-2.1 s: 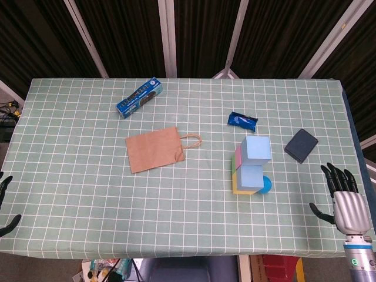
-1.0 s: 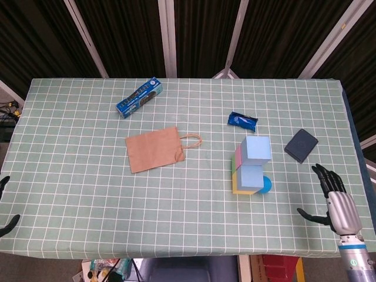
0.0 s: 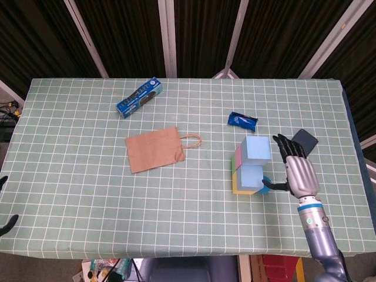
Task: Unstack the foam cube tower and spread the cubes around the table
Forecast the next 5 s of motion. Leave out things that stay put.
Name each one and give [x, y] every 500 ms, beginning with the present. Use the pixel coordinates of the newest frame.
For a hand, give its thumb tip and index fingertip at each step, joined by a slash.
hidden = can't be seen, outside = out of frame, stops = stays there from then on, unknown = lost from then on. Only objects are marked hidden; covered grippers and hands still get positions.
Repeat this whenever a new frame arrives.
light blue foam cube: [256, 151] [256, 151] [256, 151] [256, 151] [256, 151] [254, 144] [236, 141] [194, 160] [199, 183] [227, 200] [230, 201]
right robot hand: [263, 181]/[274, 137] [255, 167]/[256, 122] [243, 169]/[240, 125] [245, 164]/[240, 121] [248, 165]/[245, 123] [247, 157]/[246, 116] [230, 155]/[230, 114] [191, 174]/[186, 135] [189, 180]/[183, 140] [214, 171]/[210, 129] [257, 160]/[257, 118]

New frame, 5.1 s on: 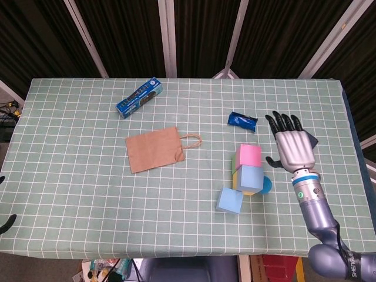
light blue foam cube: [250, 179] [250, 179] [250, 179] [248, 178] [239, 176] [237, 177] [233, 176] [217, 177] [204, 178] stops
pink foam cube: [248, 157] [248, 157] [248, 157] [248, 156] [244, 152] [243, 153] [245, 155] [244, 158] [244, 158] [243, 158] [233, 149]
yellow foam cube: [244, 183] [244, 183] [244, 183] [244, 183] [241, 183] [240, 182] [240, 182] [233, 180] [225, 180] stops
right robot hand: [267, 158]/[267, 116] [282, 158]/[280, 119] [265, 167]/[260, 130] [265, 173]/[258, 137] [252, 176]/[244, 141] [249, 173]/[243, 136] [246, 172]/[239, 134] [237, 176]/[229, 139] [235, 173]/[229, 136] [236, 169]/[231, 131] [226, 159]/[223, 124]

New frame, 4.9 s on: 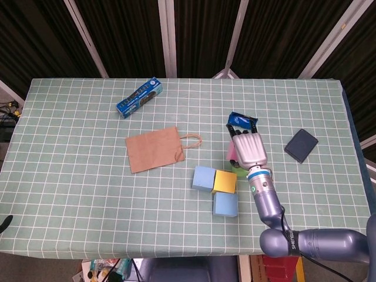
light blue foam cube: [204, 178] [204, 178] [204, 178] [204, 178] [204, 178] [204, 178] [203, 180] [198, 180] [180, 186] [161, 189] [144, 185]
pink foam cube: [239, 150] [210, 143] [192, 143] stops
right robot hand: [231, 161]/[228, 125] [204, 153]/[201, 120] [186, 155]/[187, 117] [188, 166]/[188, 125] [200, 197]/[198, 154] [201, 196]/[201, 155] [201, 195]/[201, 155] [194, 192]/[196, 154] [177, 198]/[179, 160] [161, 201]/[163, 161] [149, 196]/[153, 155]

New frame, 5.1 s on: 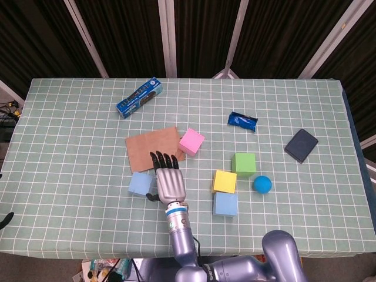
yellow foam cube: [224, 182] [224, 182] [224, 182] [225, 181] [227, 180] [231, 181] [233, 182] [228, 182] [219, 183] stops
right robot hand: [147, 194]/[152, 153] [187, 191]/[190, 148] [225, 204]/[228, 161] [229, 216]/[228, 174] [231, 216]/[230, 175] [237, 218]/[237, 175] [242, 222]/[240, 178] [233, 221]/[232, 179] [219, 222]/[218, 181] [217, 221]/[216, 180] [221, 220]/[220, 179]

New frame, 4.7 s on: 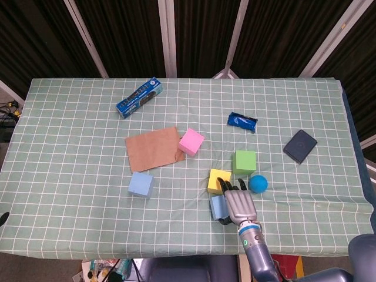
light blue foam cube: [222, 207] [223, 208] [217, 209] [214, 209] [214, 210] [215, 206] [214, 198] [204, 179] [196, 146] [218, 121] [220, 117]
yellow foam cube: [219, 182] [220, 182] [216, 183] [212, 183] [211, 183] [211, 181] [211, 177] hidden [205, 178] stops
right robot hand: [220, 220]/[219, 179] [223, 221]/[221, 180] [217, 223]/[213, 182] [212, 223]/[206, 182] [210, 224]/[203, 183] [208, 217]/[204, 186] [207, 207]/[205, 180] [197, 188]/[197, 160] [187, 154]/[189, 126] [208, 128]/[213, 100] [223, 125]/[232, 90]

